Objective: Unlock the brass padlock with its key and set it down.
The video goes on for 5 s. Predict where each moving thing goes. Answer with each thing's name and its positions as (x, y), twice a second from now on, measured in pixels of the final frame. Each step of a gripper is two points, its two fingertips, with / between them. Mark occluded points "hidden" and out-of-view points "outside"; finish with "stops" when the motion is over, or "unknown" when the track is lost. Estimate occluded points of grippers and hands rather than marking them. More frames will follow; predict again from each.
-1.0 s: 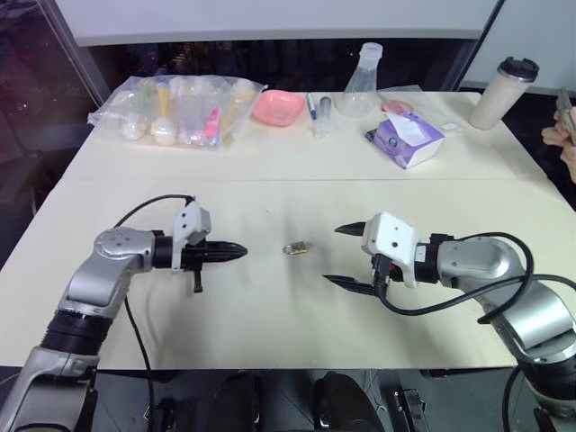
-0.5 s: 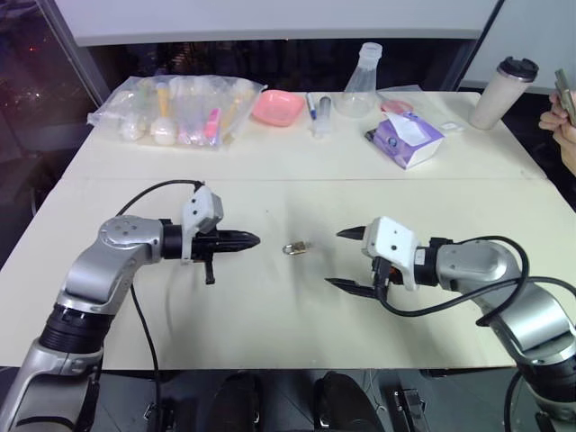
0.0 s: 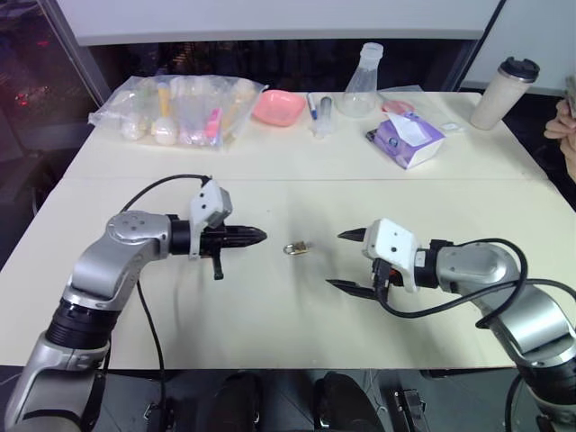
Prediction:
small brass padlock: (295, 248) (295, 248) (295, 248) (300, 248) (294, 240) (287, 232) (283, 226) (281, 224) (283, 227) (281, 223) (280, 222)
small silver key: (309, 246) (309, 246) (309, 246) (313, 246) (307, 240) (301, 235) (296, 230) (294, 227) (296, 228) hidden hidden
left gripper: (266, 234)/(266, 237) (277, 238)/(284, 258) (288, 233)/(301, 266) (305, 234)/(314, 259) (301, 230)/(307, 251) (296, 226)/(299, 242) (292, 223)/(293, 236) (291, 221)/(292, 234) (294, 222)/(294, 235) (295, 218)/(293, 231) (295, 216)/(292, 230)
right gripper: (337, 236)/(326, 280) (339, 237)/(327, 280) (340, 237)/(327, 280) (343, 237)/(328, 280) (325, 227)/(317, 266) (307, 218)/(305, 253) (292, 217)/(294, 237) (292, 222)/(292, 228) (294, 227)/(294, 229) (290, 222)/(290, 225) (285, 220)/(285, 224)

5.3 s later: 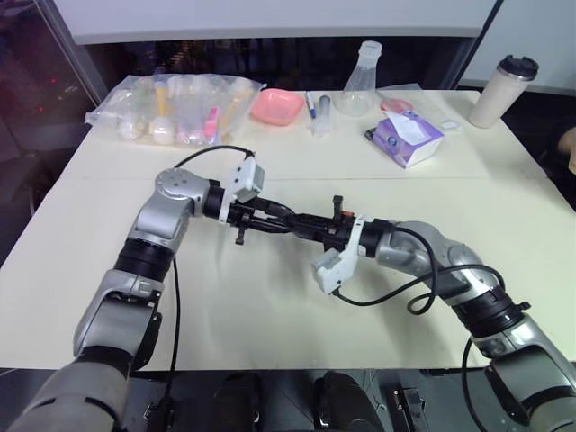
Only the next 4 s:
small brass padlock: (280, 221) (280, 223) (281, 222) (282, 221) (285, 222) (286, 222) (284, 220) (288, 219) (296, 226)
left gripper: (295, 215)/(292, 229) (295, 211)/(291, 241) (280, 196)/(279, 225) (275, 208)/(276, 219) (280, 220)/(280, 222) (280, 222)/(280, 224) (277, 224)/(277, 226) (266, 222)/(266, 224) (255, 227)/(255, 229)
right gripper: (282, 218)/(282, 223) (282, 218)/(282, 224) (283, 218)/(283, 223) (285, 217)/(285, 222) (286, 217)/(286, 223) (287, 218)/(287, 223) (286, 217)/(286, 222) (289, 217)/(290, 222) (295, 218)/(298, 233)

